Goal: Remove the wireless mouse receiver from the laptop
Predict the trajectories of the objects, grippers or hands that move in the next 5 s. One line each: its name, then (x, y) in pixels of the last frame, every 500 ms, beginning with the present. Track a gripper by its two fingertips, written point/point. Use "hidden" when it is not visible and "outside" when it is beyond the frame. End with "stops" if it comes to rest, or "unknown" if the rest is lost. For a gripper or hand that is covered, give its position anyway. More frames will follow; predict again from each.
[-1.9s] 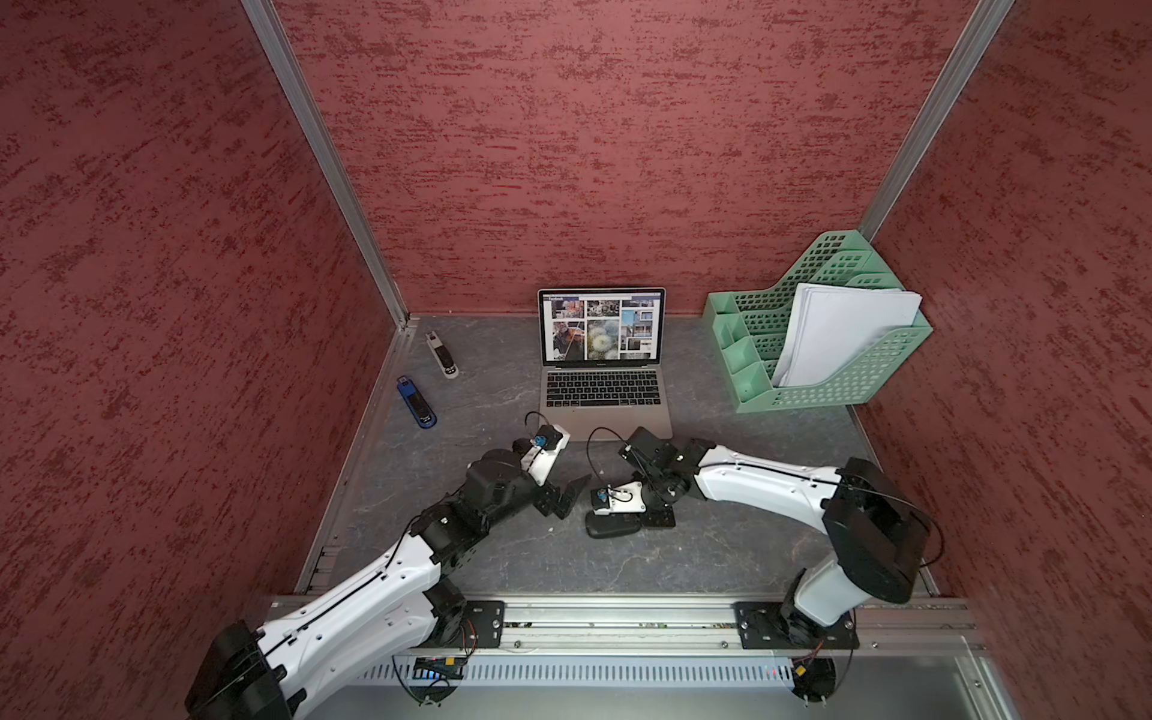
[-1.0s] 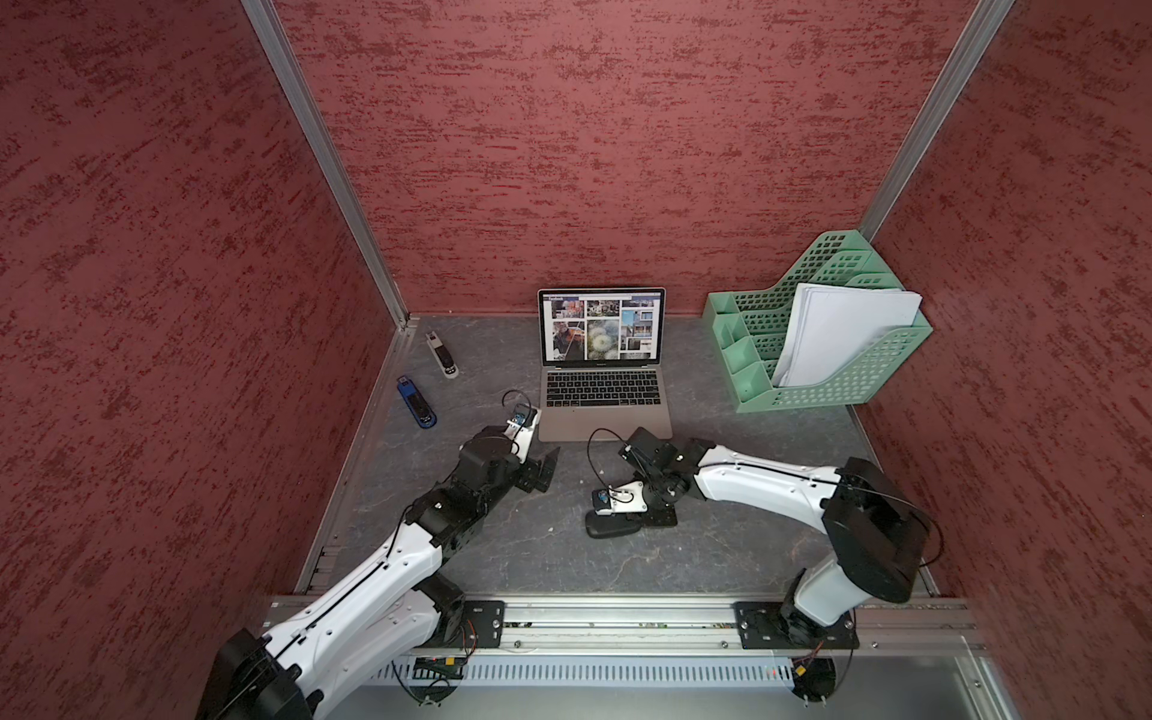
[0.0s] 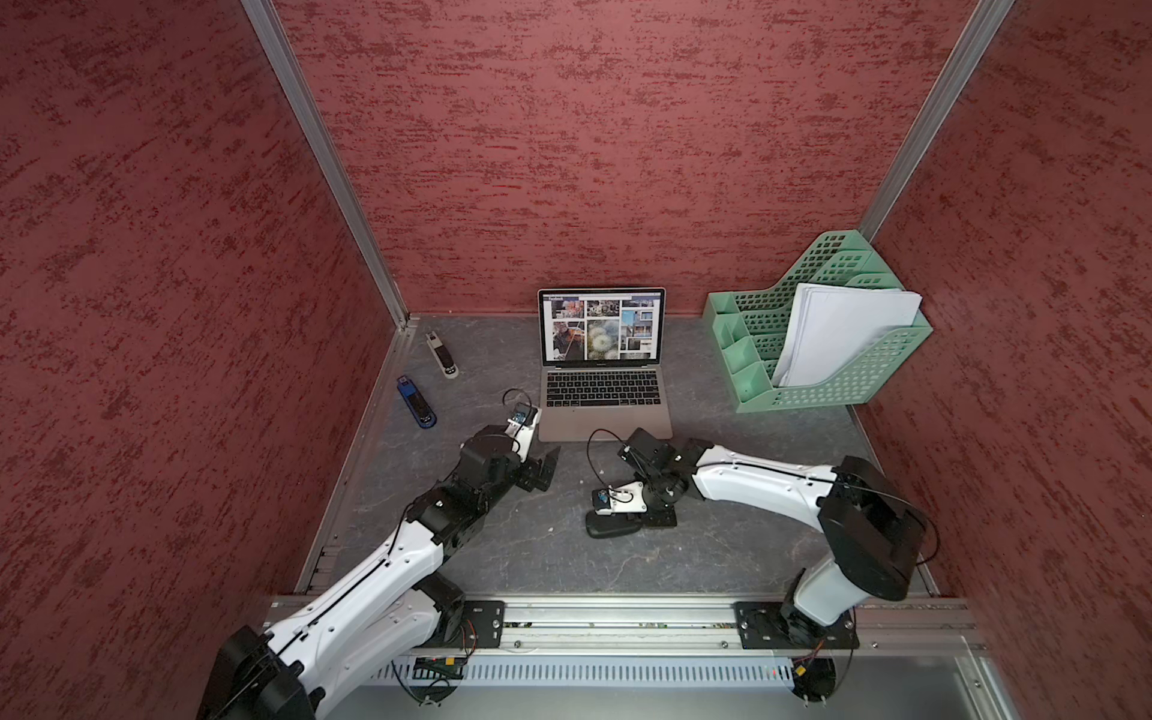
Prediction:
robot's left gripper: (515, 428)/(558, 449) (515, 428)/(558, 449) (529, 422)/(569, 448) (590, 470)/(604, 501) (593, 501)/(610, 530) (608, 495)/(621, 528) (605, 509)/(621, 551) (593, 500)/(608, 536) (608, 499)/(618, 534) (609, 505)/(615, 541) (608, 509)/(614, 545)
robot's right gripper: (638, 522)/(636, 512) (639, 525)/(637, 508) (642, 492)/(643, 471) (652, 480)/(656, 461) stops

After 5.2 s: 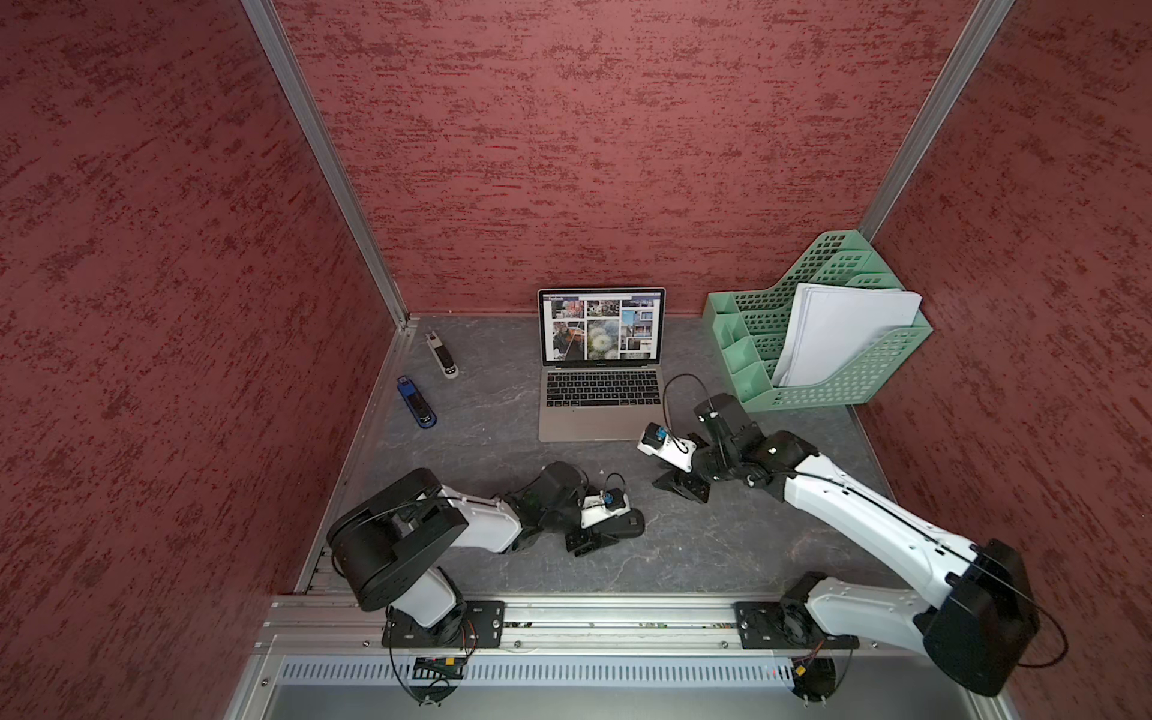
robot's right gripper: (654, 485)/(660, 467) (655, 498)/(657, 487) (643, 506)/(643, 505) (637, 511)/(637, 510) (630, 506)/(631, 505) (634, 508)/(635, 508) (634, 512)/(634, 511) (632, 509)/(632, 509) (632, 506)/(632, 505) (632, 508)/(632, 507) (681, 431)/(681, 430)

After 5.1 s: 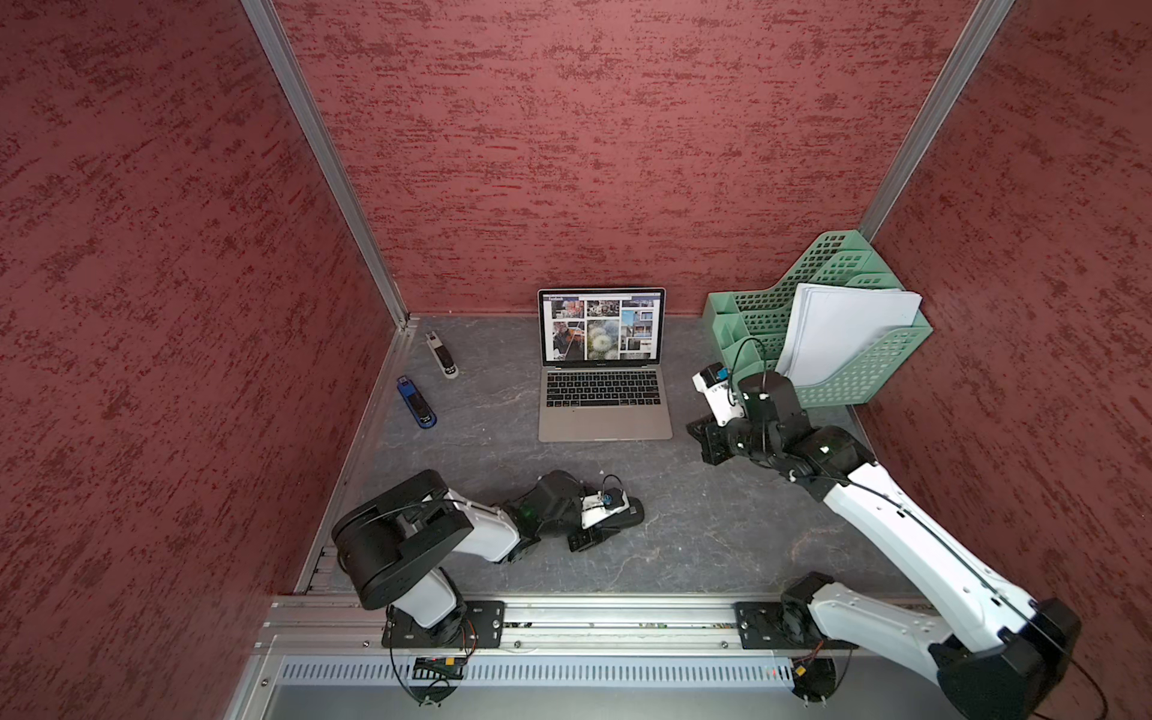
black wireless mouse: (617, 515) (618, 507) (614, 500) (613, 491) (614, 486) (614, 486) (614, 486) (614, 486) (614, 487) (632, 483) (663, 453)
robot's left gripper: (609, 503)/(617, 531) (610, 477)/(619, 503) (616, 486)/(620, 509) (615, 484)/(617, 503) (615, 481)/(617, 500) (615, 482)/(617, 500) (615, 483)/(617, 500) (615, 483)/(617, 500) (615, 478)/(616, 505) (598, 460)/(604, 494) (557, 403)/(586, 430)
robot's right gripper: (687, 429)/(688, 429) (674, 468)/(695, 437) (654, 495)/(656, 454) (650, 510)/(642, 478) (644, 526)/(631, 496) (627, 512)/(618, 486) (621, 501)/(615, 482) (620, 494)/(616, 479) (620, 495)/(616, 481) (625, 496)/(622, 482) (668, 441)/(676, 432)

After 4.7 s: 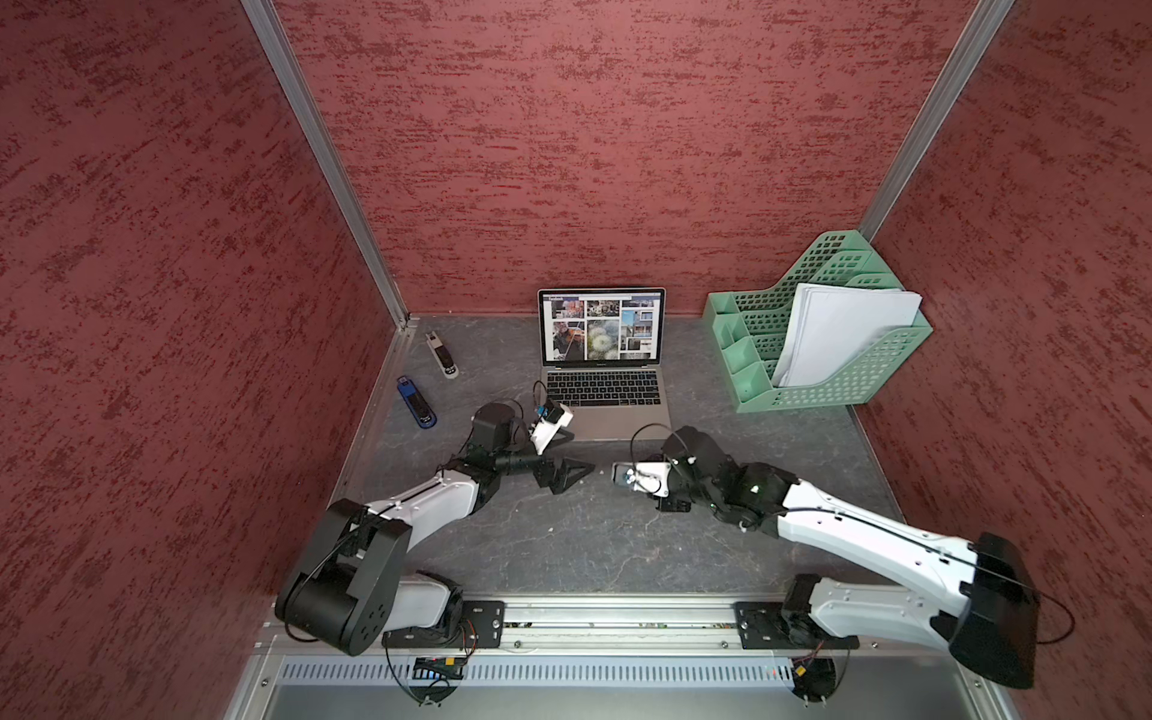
black wireless mouse: (644, 481) (676, 434) (687, 419) stops
robot's left gripper: (575, 438)/(594, 468) (548, 394)/(580, 421) (535, 398)/(571, 422) stops
robot's right gripper: (642, 479)/(643, 464) (670, 434)/(679, 430) (676, 417)/(686, 418) (683, 416)/(692, 420) (681, 412)/(690, 415) (681, 413)/(691, 416) (680, 409)/(701, 415) (688, 408)/(718, 416) (675, 413)/(709, 414) stops

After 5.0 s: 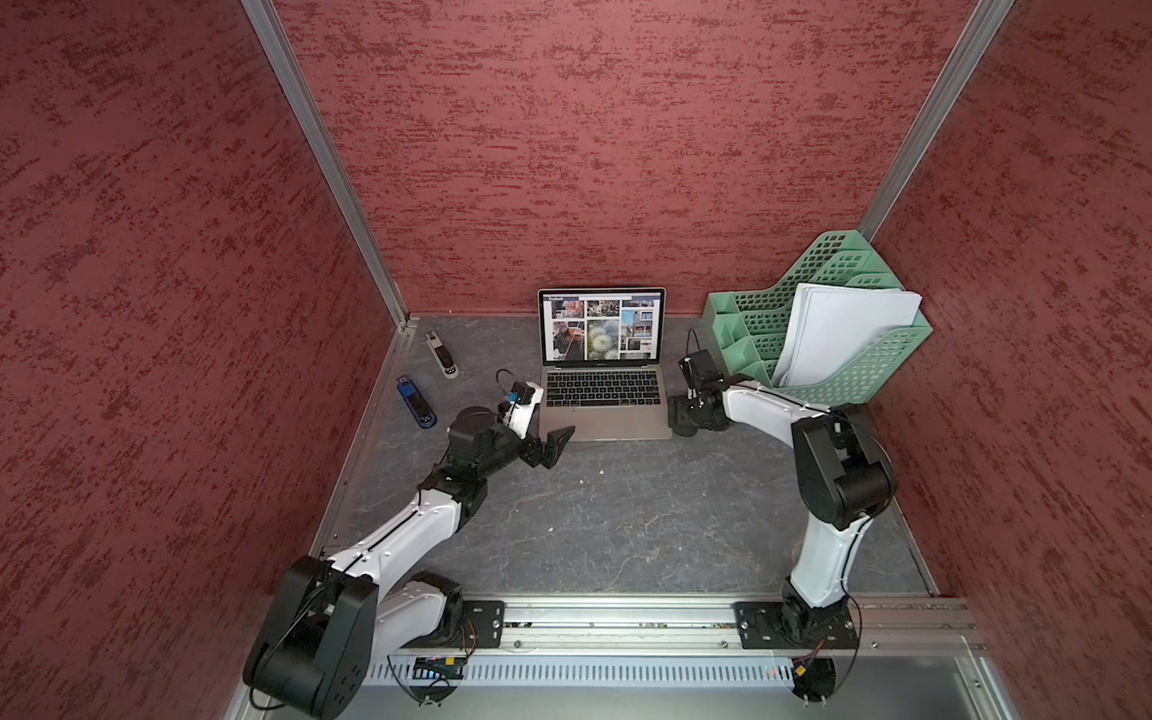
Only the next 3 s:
robot's left gripper: (539, 405)/(573, 429) (539, 405)/(573, 429) (539, 405)/(573, 429) (531, 396)/(567, 421) (453, 405)/(500, 409) (453, 413)/(496, 414) (457, 399)/(499, 401)
robot's right gripper: (675, 417)/(709, 419) (676, 421)/(706, 422) (679, 422)/(708, 420) (674, 398)/(715, 396) (737, 403)/(782, 404) (729, 426)/(771, 426) (735, 396)/(778, 399)

